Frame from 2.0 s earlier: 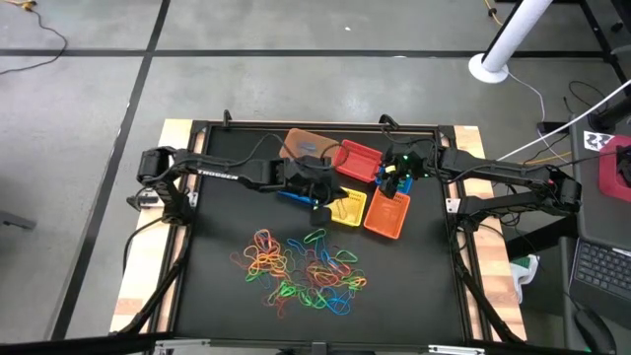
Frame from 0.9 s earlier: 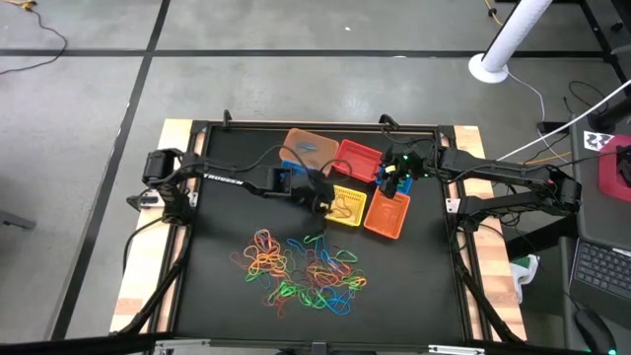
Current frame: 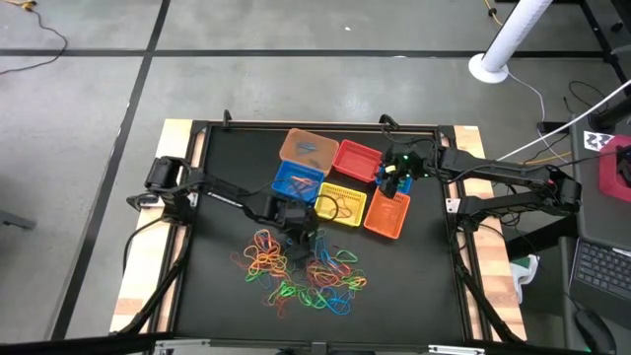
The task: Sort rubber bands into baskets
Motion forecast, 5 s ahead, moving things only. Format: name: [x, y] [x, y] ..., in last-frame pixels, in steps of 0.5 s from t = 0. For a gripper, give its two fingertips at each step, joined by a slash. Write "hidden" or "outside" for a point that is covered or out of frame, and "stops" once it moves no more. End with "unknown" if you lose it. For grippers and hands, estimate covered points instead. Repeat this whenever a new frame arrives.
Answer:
green rubber band: [314, 236] [314, 236] [314, 236] [315, 235] [317, 234] [317, 234] [317, 234] [318, 232] [328, 220] [343, 197] [352, 184]
robot's left gripper: [308, 234]/[309, 241] [307, 232]/[308, 240] [310, 237]/[310, 244] [310, 236]/[310, 237] [317, 218]/[317, 218] [315, 222]/[316, 227] [311, 228]/[312, 239] [312, 232]/[312, 233] [321, 223]/[321, 223] [336, 202]/[336, 202] [344, 188]/[344, 189]
robot's right gripper: [375, 174]/[379, 166] [375, 174]/[379, 166] [375, 174]/[379, 166] [375, 174]/[379, 166] [374, 174]/[379, 165] [374, 173]/[378, 165] [373, 173]/[378, 164] [373, 173]/[378, 165] [368, 179]/[370, 171] [358, 182]/[359, 173] [357, 184]/[356, 174]

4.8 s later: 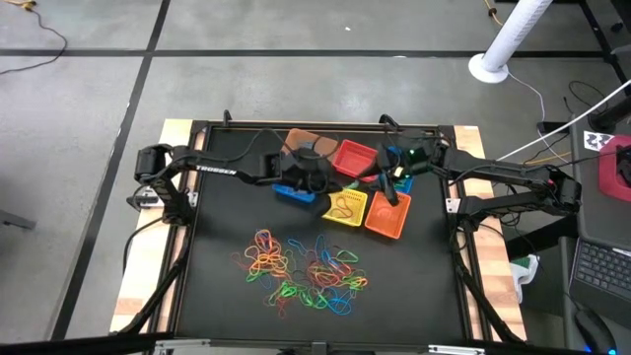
green rubber band: [351, 185] [354, 182] [355, 181] [368, 180] [380, 177] [390, 175] [389, 176] [389, 176] [389, 176] [391, 177] hidden
red rubber band: [273, 244] [273, 244] [273, 244] [273, 244] [273, 244] [273, 244] [273, 244] [273, 244] [273, 244] [280, 237] [298, 228]
robot's left gripper: [342, 190]/[342, 190] [347, 187]/[347, 187] [348, 186]/[348, 186] [339, 185]/[341, 195] [325, 192]/[326, 202] [285, 203]/[287, 211] [269, 214]/[274, 220] [266, 223]/[270, 229] [270, 228]/[271, 229] [286, 230]/[286, 230] [315, 228]/[315, 228]
robot's right gripper: [358, 186]/[357, 177] [357, 183]/[355, 172] [356, 180]/[356, 180] [366, 170]/[367, 170] [397, 163]/[397, 162] [395, 170]/[397, 166] [394, 172]/[398, 164] [394, 172]/[398, 164] [393, 172]/[398, 164] [391, 176]/[394, 168] [375, 181]/[377, 174]

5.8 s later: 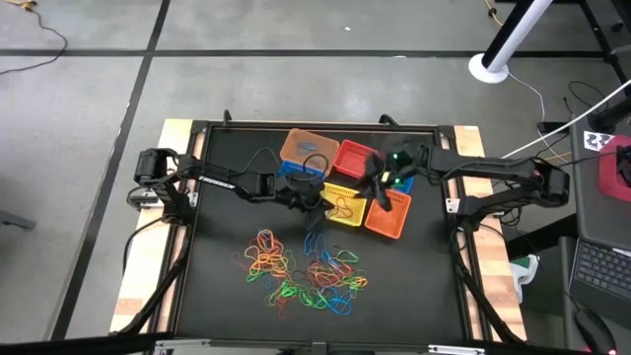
red rubber band: [331, 214] [332, 214] [334, 216] [334, 216] [349, 198] [361, 159] [360, 154] [356, 159] stops
robot's left gripper: [334, 208]/[334, 208] [336, 207]/[336, 207] [336, 211]/[337, 211] [336, 212]/[336, 212] [332, 216]/[334, 223] [331, 219]/[332, 227] [328, 219]/[329, 227] [328, 219]/[329, 227] [317, 224]/[319, 232] [305, 229]/[307, 237] [308, 231]/[310, 239]
robot's right gripper: [353, 197]/[352, 188] [340, 213]/[340, 204] [337, 214]/[339, 205] [338, 212]/[338, 211] [344, 186]/[344, 185] [359, 141]/[359, 141] [358, 143]/[358, 143] stops

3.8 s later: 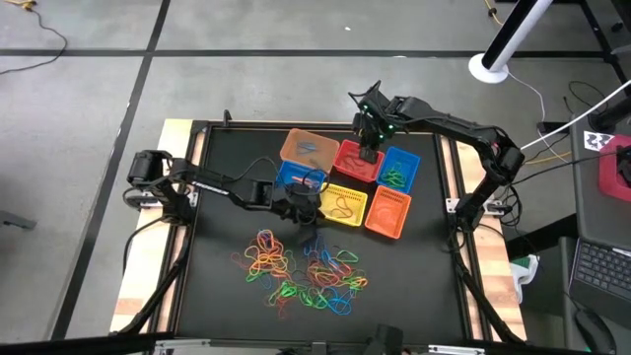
blue rubber band: [310, 247] [310, 247] [311, 247] [312, 244] [313, 238] [314, 233] [308, 179] [303, 149] stops
robot's left gripper: [325, 219]/[326, 227] [308, 229]/[310, 237] [309, 233]/[311, 241] [307, 235]/[309, 242] [310, 242]/[310, 243] [317, 219]/[317, 219] [312, 164]/[312, 164] [296, 131]/[296, 131] [298, 138]/[301, 143] [300, 142]/[303, 149] [303, 145]/[305, 152]
robot's right gripper: [359, 148]/[361, 140] [359, 148]/[361, 140] [359, 147]/[361, 139] [358, 148]/[360, 140] [359, 149]/[361, 141] [368, 154]/[369, 146] [361, 192]/[361, 182] [355, 240]/[352, 229] [351, 260]/[350, 250] [350, 264]/[349, 253] [355, 264]/[355, 254]

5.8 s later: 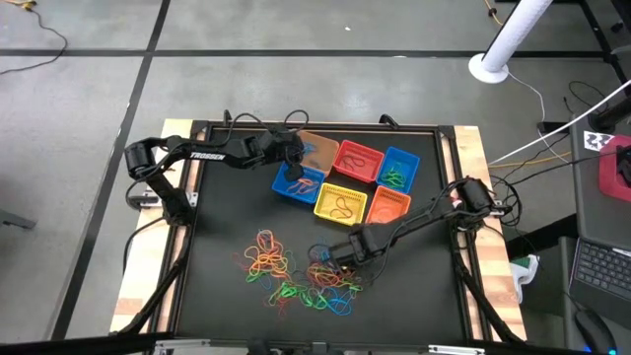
green rubber band: hidden [350, 247] [382, 187] [388, 180] [388, 178] [387, 177] [387, 177] hidden hidden hidden hidden
robot's left gripper: [303, 146]/[305, 153] [303, 146]/[305, 153] [306, 150]/[308, 157] [306, 159]/[308, 167] [291, 207]/[292, 214] [295, 224]/[296, 232] [276, 237]/[276, 245] [274, 234]/[275, 242] [275, 233]/[275, 241] [276, 238]/[275, 246] [277, 242]/[277, 244]
robot's right gripper: [358, 258]/[358, 258] [371, 229]/[371, 228] [394, 180]/[394, 180] [399, 175]/[399, 174] [394, 174]/[395, 169] [391, 175]/[393, 166] stops

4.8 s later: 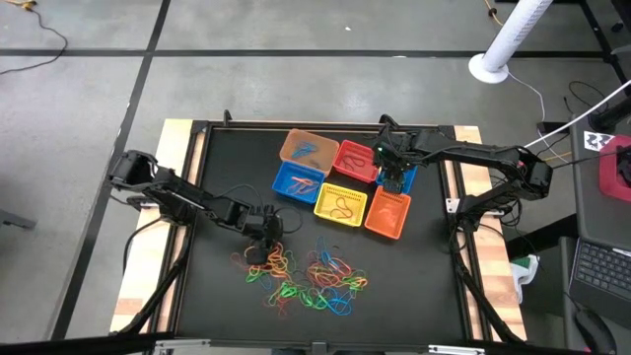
yellow-orange rubber band: hidden [275, 252] [305, 231] [324, 199] [335, 184] [336, 194] [336, 199] [333, 204] stops
robot's left gripper: [276, 239]/[275, 245] [285, 243]/[285, 243] [315, 220]/[315, 220] [328, 179]/[328, 179] [328, 168]/[328, 168] [334, 182]/[334, 182] [337, 189]/[337, 190] [336, 186]/[337, 196] [314, 201]/[314, 211] [278, 228]/[273, 237] [278, 235]/[272, 244]
robot's right gripper: [388, 173]/[390, 164] [388, 173]/[390, 164] [382, 175]/[384, 167] [375, 174]/[378, 165] [370, 176]/[373, 168] [365, 173]/[368, 165] stops

